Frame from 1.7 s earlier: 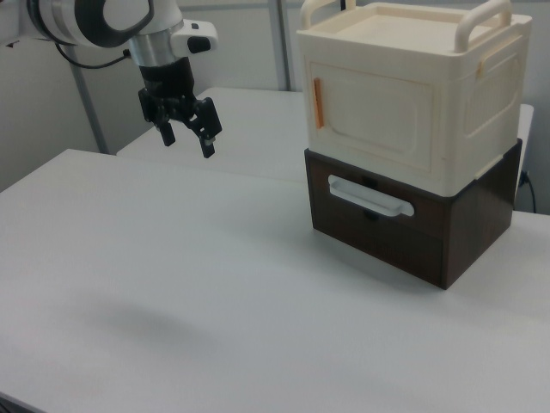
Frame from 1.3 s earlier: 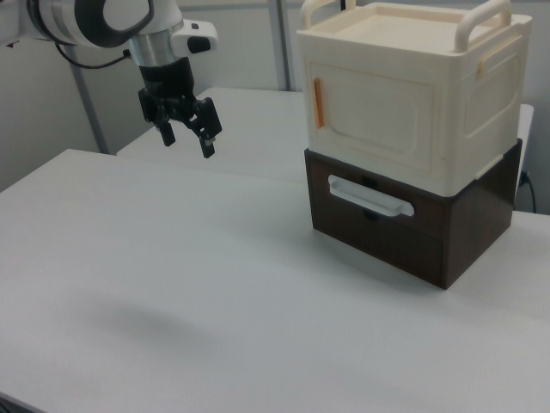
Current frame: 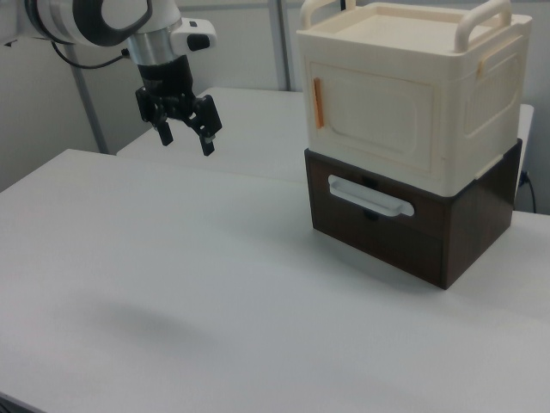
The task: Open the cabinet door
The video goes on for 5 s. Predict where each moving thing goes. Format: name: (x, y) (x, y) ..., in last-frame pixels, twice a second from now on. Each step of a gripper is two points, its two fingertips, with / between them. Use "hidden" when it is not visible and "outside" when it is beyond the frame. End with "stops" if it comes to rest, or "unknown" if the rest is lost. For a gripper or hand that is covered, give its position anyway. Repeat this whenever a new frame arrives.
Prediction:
gripper: (209, 153)/(172, 144) (220, 137)/(185, 129) (248, 106)/(227, 101) (281, 93)/(260, 87) (304, 88)/(284, 81) (311, 92)/(291, 86) (320, 92)/(300, 86) (325, 88)/(306, 82) (319, 89)/(314, 87) stops

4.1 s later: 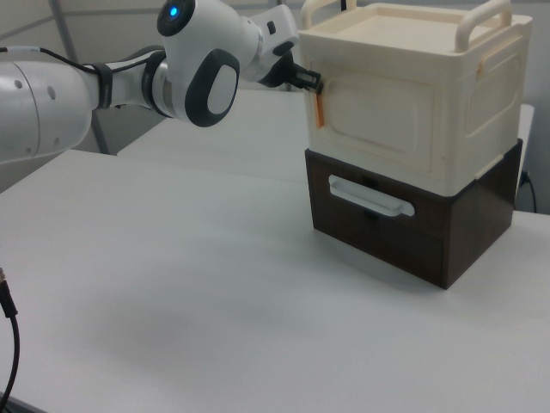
cream cabinet door with copper handle: (371, 115) (371, 115) (371, 115) (370, 117) (368, 119) (366, 124) (362, 134) (358, 144) (358, 151) stops
gripper: (319, 89)/(314, 87) (320, 89)/(314, 88) (318, 90)/(313, 89) (312, 96)/(306, 95) (308, 99)/(303, 98) (304, 118)/(292, 115) (319, 150)/(282, 142) (331, 168)/(284, 165) (351, 182)/(298, 180) (345, 181)/(291, 176) (305, 164)/(253, 156)

